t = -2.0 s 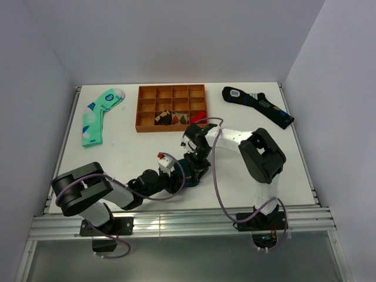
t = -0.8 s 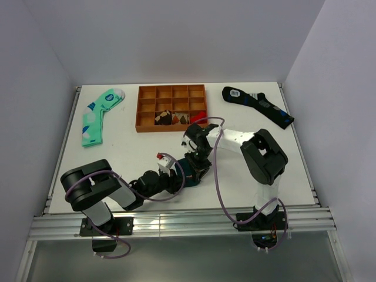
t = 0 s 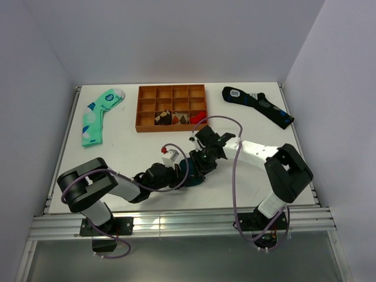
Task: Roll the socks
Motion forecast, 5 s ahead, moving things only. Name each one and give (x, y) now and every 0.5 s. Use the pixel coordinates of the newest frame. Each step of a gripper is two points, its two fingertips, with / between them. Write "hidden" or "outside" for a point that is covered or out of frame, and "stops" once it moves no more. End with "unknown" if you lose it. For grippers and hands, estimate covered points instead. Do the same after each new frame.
dark teal sock: (191, 173) (189, 175) (183, 177) (184, 180) (183, 183) (183, 185) (182, 186) (182, 186) (181, 187) stops
robot's left gripper: (190, 180)/(190, 180) (186, 182)/(186, 182) (180, 185)/(180, 185) (180, 188)/(180, 188) (179, 192)/(179, 192) (178, 193)/(178, 193) (178, 193)/(178, 193) (177, 193)/(177, 193) (176, 194)/(176, 194) stops
robot's right gripper: (195, 177)/(201, 175) (193, 167)/(200, 165) (192, 176)/(197, 172) (187, 180)/(192, 174) (184, 186)/(189, 179) (184, 192)/(189, 185) (183, 195)/(187, 188) (182, 196)/(186, 189) (180, 196)/(184, 189) (180, 197)/(184, 191) (179, 196)/(181, 193)

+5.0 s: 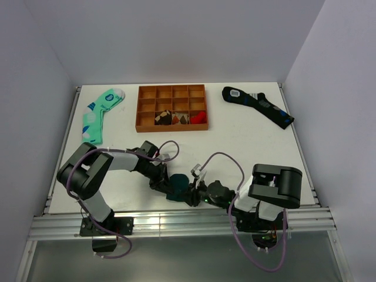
dark teal sock: (178, 188) (176, 186) (177, 187) (177, 187) (179, 188) (184, 189) (186, 190) (188, 191) (189, 192) stops
robot's left gripper: (173, 194)/(173, 194) (168, 190)/(171, 189) (165, 179)/(169, 178) (160, 178)/(163, 177) (158, 181)/(161, 180) (167, 184)/(171, 184) (172, 186)/(177, 189) (177, 189)/(184, 193) (182, 194)/(189, 199) (181, 193)/(188, 197) (184, 193)/(190, 198)
robot's right gripper: (178, 195)/(180, 193) (174, 193)/(176, 192) (174, 192)/(176, 192) (175, 193)/(177, 193) (180, 192)/(182, 191) (186, 193)/(188, 193) (188, 194)/(191, 194) (190, 195)/(192, 195) (191, 196)/(194, 196) stops

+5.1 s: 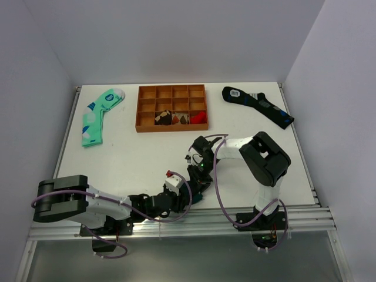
dark teal sock: (191, 192) (192, 192) (195, 189) (196, 187) (196, 186) (196, 185) (195, 185) (194, 185) (193, 186) (191, 187) (190, 187)
robot's left gripper: (186, 194)/(190, 197) (188, 195)/(190, 196) (191, 191)/(193, 192) (195, 188)/(196, 189) (191, 187)/(193, 187) (190, 186)/(192, 187) (190, 187)/(191, 187) (188, 187)/(190, 187) stops
robot's right gripper: (193, 196)/(195, 196) (194, 196)/(196, 196) (193, 188)/(201, 187) (195, 172)/(203, 170) (199, 173)/(206, 171) (199, 176)/(205, 173) (193, 177)/(199, 173) (189, 182)/(195, 177) (187, 188)/(193, 185) (193, 192)/(201, 189) (193, 189)/(201, 184)

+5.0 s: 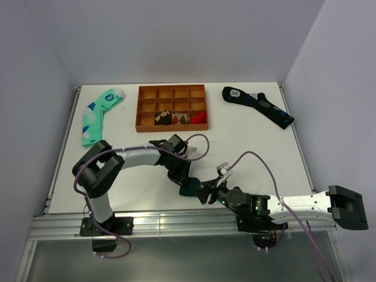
dark teal sock: (190, 187) (189, 187) (187, 188) (185, 188) (183, 189) (182, 189) (179, 187) (176, 186) stops
robot's left gripper: (185, 188)/(187, 188) (185, 188)/(186, 188) (183, 188)/(184, 189) (180, 189)/(182, 189) (179, 189)/(181, 189) (178, 189)/(179, 189) (177, 188)/(178, 188) (173, 181)/(178, 181) (171, 165)/(177, 165) (161, 163)/(167, 162) (161, 170)/(167, 169)
robot's right gripper: (193, 188)/(201, 183) (192, 194)/(201, 187) (186, 192)/(194, 185) (184, 195)/(191, 187) (183, 196)/(190, 188) (182, 194)/(187, 190) (181, 192)/(184, 190) (176, 189)/(179, 188) stops

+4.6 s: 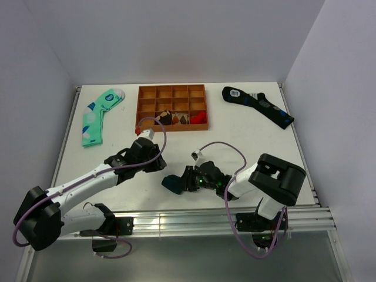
dark teal sock: (173, 184) (174, 185) (174, 186) (176, 186) (181, 186) (183, 187) (184, 187) (187, 186) (190, 186) (193, 185) (193, 185)
robot's left gripper: (160, 165)/(165, 164) (161, 170)/(167, 169) (161, 176)/(167, 177) (162, 177)/(170, 178) (164, 179)/(171, 180) (169, 182)/(176, 185) (175, 182)/(180, 184) (182, 181)/(182, 181) (186, 178)/(186, 179) (188, 177)/(188, 178) (189, 178)/(190, 178)
robot's right gripper: (174, 186)/(176, 186) (175, 187)/(177, 187) (176, 187)/(178, 187) (178, 187)/(180, 187) (183, 186)/(185, 186) (186, 187)/(188, 187) (186, 187)/(188, 187) (187, 187)/(190, 188) (188, 186)/(193, 186) (193, 181)/(199, 181) (195, 180)/(202, 180)

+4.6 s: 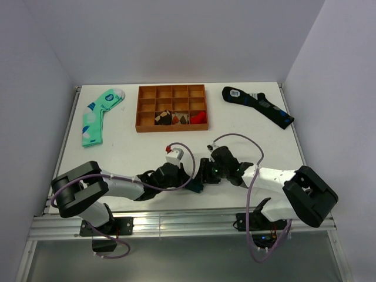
robot's right gripper: (194, 180)/(201, 181) (196, 181)/(203, 180) (194, 177)/(202, 175) (194, 186)/(202, 182) (192, 194)/(200, 189) (195, 192)/(204, 185) (197, 191)/(205, 184) (194, 191)/(203, 184) (190, 191)/(199, 184) stops

